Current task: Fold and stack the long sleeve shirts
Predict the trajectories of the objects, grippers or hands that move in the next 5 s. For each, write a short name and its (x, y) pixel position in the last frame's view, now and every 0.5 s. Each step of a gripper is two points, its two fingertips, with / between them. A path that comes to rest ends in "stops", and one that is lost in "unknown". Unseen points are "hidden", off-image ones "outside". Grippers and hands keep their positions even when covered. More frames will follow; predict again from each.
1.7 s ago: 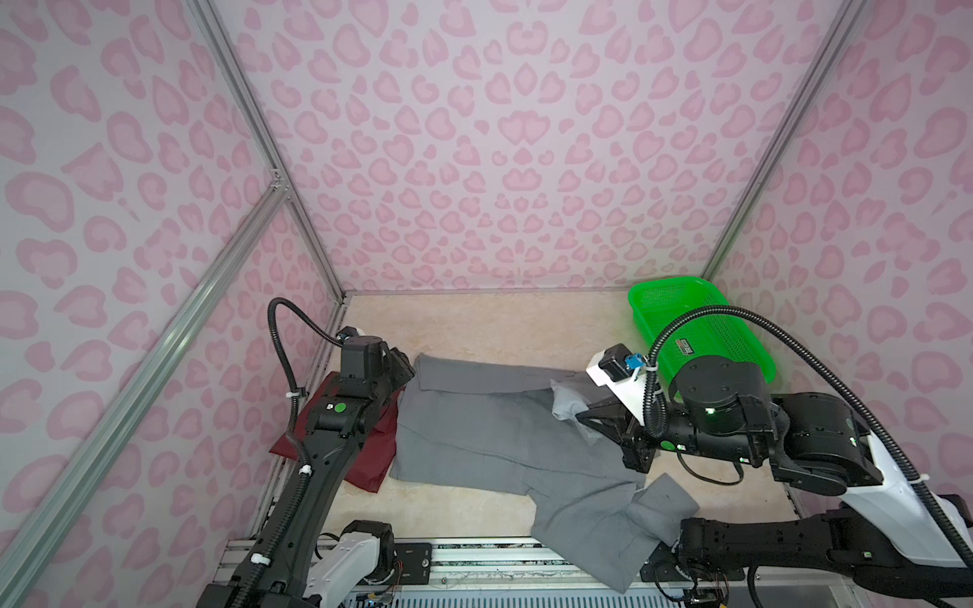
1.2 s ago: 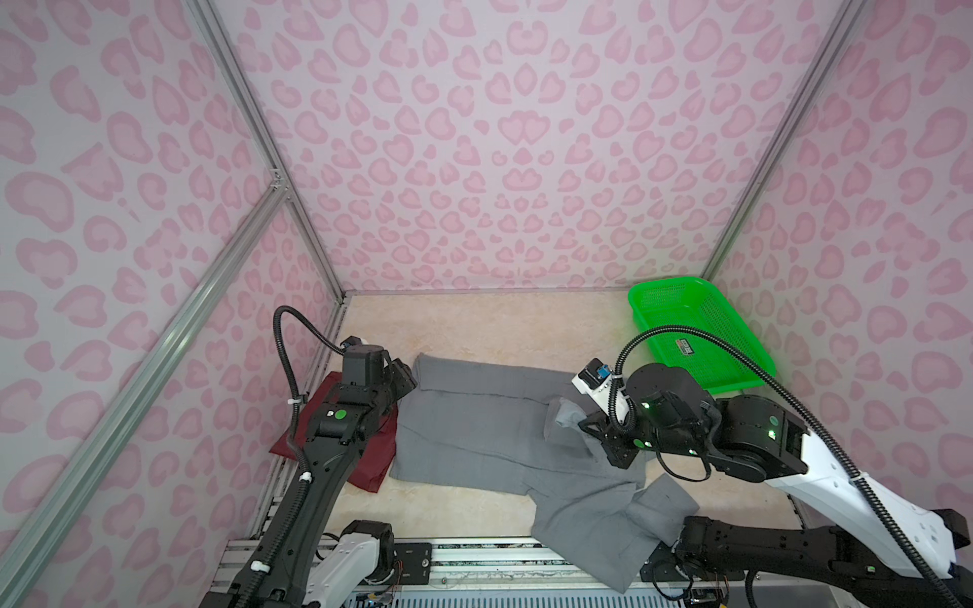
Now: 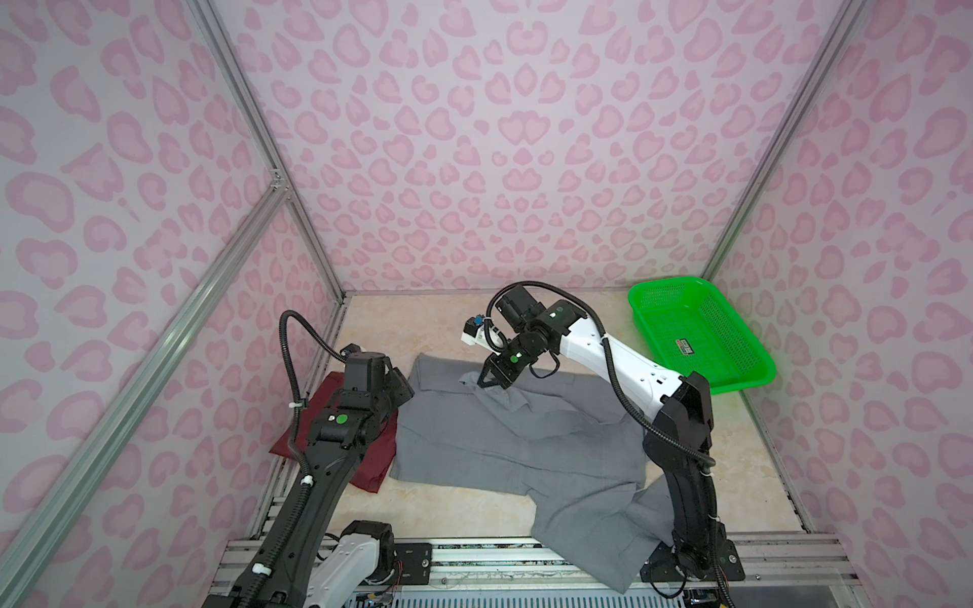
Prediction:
robot's left gripper: (381, 392)/(403, 378) (381, 393)/(404, 378) (383, 394)/(405, 380) (401, 406)/(422, 393) (436, 433)/(454, 422) (440, 425)/(454, 416) (440, 418)/(447, 414) (441, 409)/(443, 409) (430, 416)/(445, 409) (437, 411)/(442, 409) (441, 404)/(452, 399)
robot's right gripper: (480, 384)/(481, 383) (468, 380)/(468, 380) (462, 376)/(470, 369) (484, 368)/(502, 354) (522, 401)/(541, 388) (540, 404)/(560, 392) (540, 403)/(559, 392) (538, 416)/(557, 406) (535, 419)/(554, 408) (535, 418)/(554, 407) (529, 426)/(546, 417)

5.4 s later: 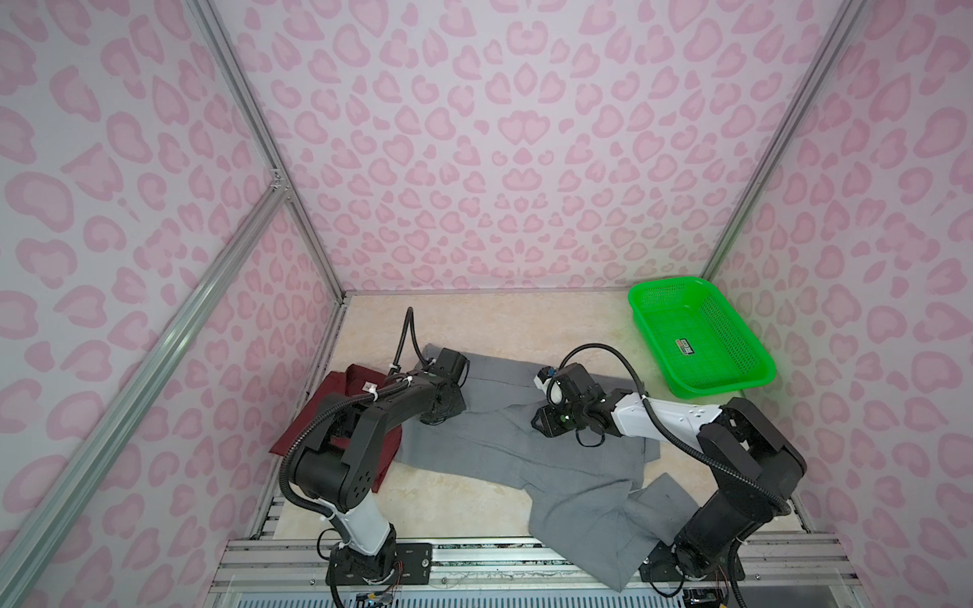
robot's left gripper: (441, 412)/(451, 408) (440, 405)/(451, 401) (444, 403)/(448, 402) (442, 406)/(447, 405) (444, 412)/(446, 411) (443, 409)/(446, 408) (443, 409)/(447, 408) (446, 400)/(447, 400) (444, 378)/(445, 377) (443, 361)/(444, 360) (437, 365)/(438, 364)
robot's right gripper: (532, 424)/(544, 419) (533, 427)/(542, 423) (533, 427)/(542, 424) (532, 427)/(540, 424) (544, 432)/(553, 428) (542, 433)/(550, 429) (540, 434)/(549, 429) (540, 434)/(549, 429) (540, 435)/(547, 430) (539, 435)/(546, 430) (558, 426)/(571, 421)

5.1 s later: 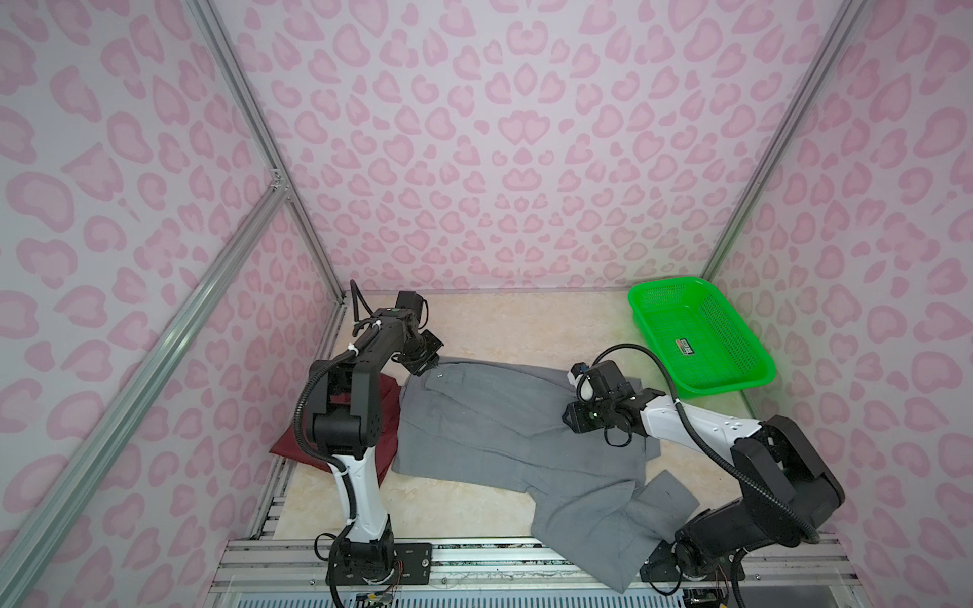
grey long sleeve shirt: (543, 447) (543, 447) (543, 447) (543, 447) (552, 426) (559, 410) stops
robot's left gripper: (437, 365)/(437, 364) (435, 369)/(435, 368) (430, 371)/(433, 368) (416, 357)/(434, 337) (416, 385)/(438, 366) (414, 412)/(438, 393) (422, 461)/(448, 445) (426, 473)/(451, 457) (430, 457)/(451, 446) (435, 451)/(449, 444) (441, 455)/(442, 455)
robot's right gripper: (563, 419)/(577, 416) (577, 401)/(591, 401) (579, 386)/(594, 388) (573, 391)/(590, 391) (567, 370)/(581, 374) (573, 332)/(595, 338) (608, 373)/(639, 387) (646, 423)/(682, 446) (679, 448)/(718, 481) (686, 468)/(722, 499) (686, 482)/(708, 501)

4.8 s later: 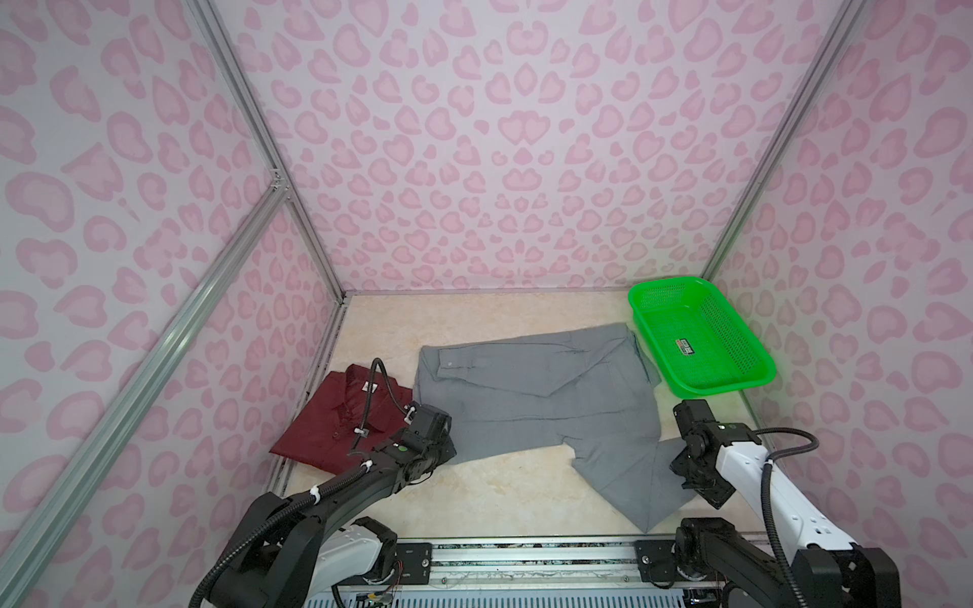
robot's left gripper: (441, 452)/(445, 449) (440, 459)/(440, 458) (438, 454)/(439, 454) (439, 444)/(440, 443) (436, 442)/(437, 441) (434, 433)/(435, 433) (440, 405)/(441, 405) (437, 414)/(438, 414) (437, 419)/(438, 419) (438, 434)/(438, 434) (443, 449)/(443, 448)
robot's right gripper: (688, 475)/(715, 498) (685, 486)/(687, 488) (663, 454)/(701, 484) (665, 476)/(698, 501) (664, 479)/(673, 484) (645, 460)/(662, 472) (638, 448)/(675, 476) (635, 450)/(661, 470) (643, 447)/(643, 448) (671, 441)/(671, 442) (697, 390)/(698, 391)

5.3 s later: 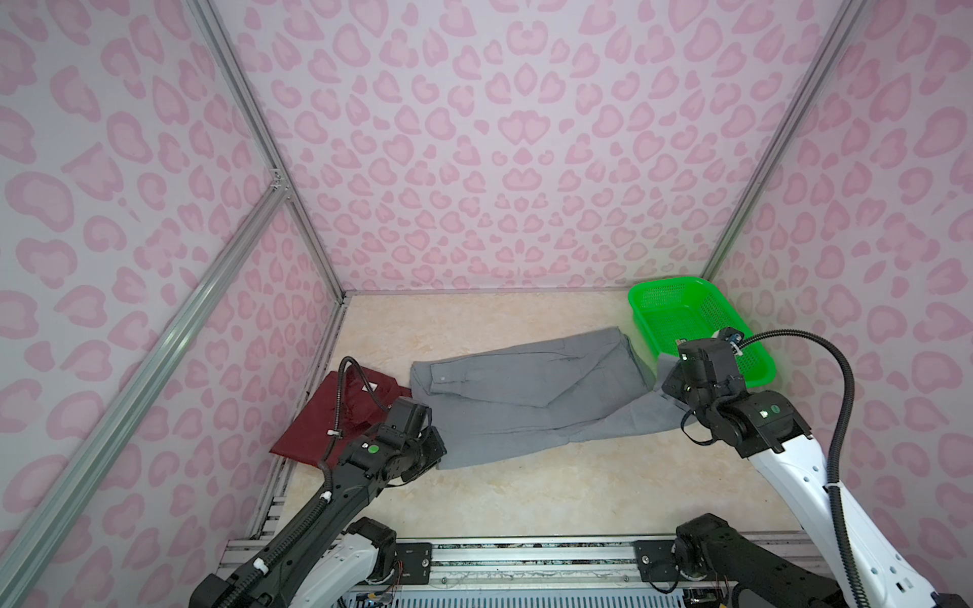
grey long sleeve shirt: (537, 398) (537, 390) (537, 387) (537, 385) (537, 384) (538, 383) (539, 382) (539, 381) (534, 380) stops
robot's left gripper: (439, 452)/(440, 451) (442, 431)/(442, 431) (435, 421)/(436, 420) (425, 419)/(434, 411) (412, 424)/(432, 404) (419, 438)/(439, 419) (426, 441)/(447, 423) (428, 444)/(448, 427) (428, 446)/(448, 429) (428, 447)/(448, 430) (427, 456)/(447, 438)
robot's right gripper: (686, 374)/(687, 375) (665, 344)/(666, 344) (646, 320)/(647, 320) (628, 312)/(629, 312) (616, 304)/(616, 304) (572, 300)/(590, 301) (604, 327)/(627, 332) (579, 349)/(587, 352) (560, 344)/(578, 350) (583, 368)/(592, 376) (583, 359)/(588, 365)

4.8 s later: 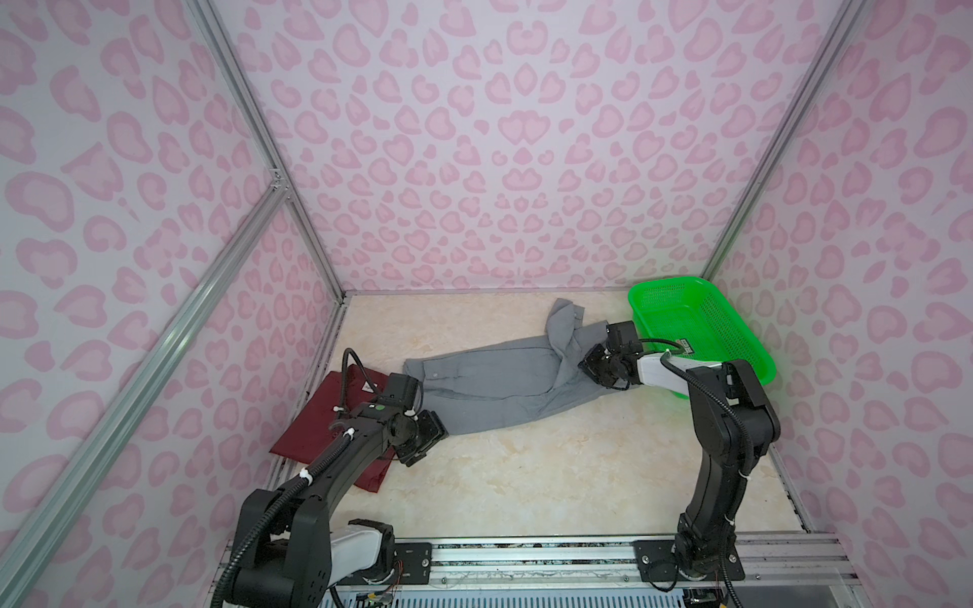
grey long sleeve shirt: (526, 377) (532, 383) (544, 404) stops
robot's left gripper: (427, 453)/(448, 435) (427, 457)/(448, 439) (427, 463)/(448, 445) (428, 461)/(449, 442) (437, 445)/(457, 428) (495, 406)/(518, 395) (549, 383)/(573, 376) (570, 385)/(589, 382) (573, 398)/(574, 397) (582, 384)/(583, 384) (586, 377)/(586, 377)
robot's right gripper: (579, 364)/(584, 369) (597, 389)/(603, 394) (617, 428)/(625, 434) (624, 446)/(632, 451) (605, 409)/(615, 417) (605, 402)/(610, 407) (603, 391)/(609, 396) (605, 385)/(611, 391) (607, 367)/(615, 375) (598, 375)/(604, 383) (592, 381)/(597, 389)

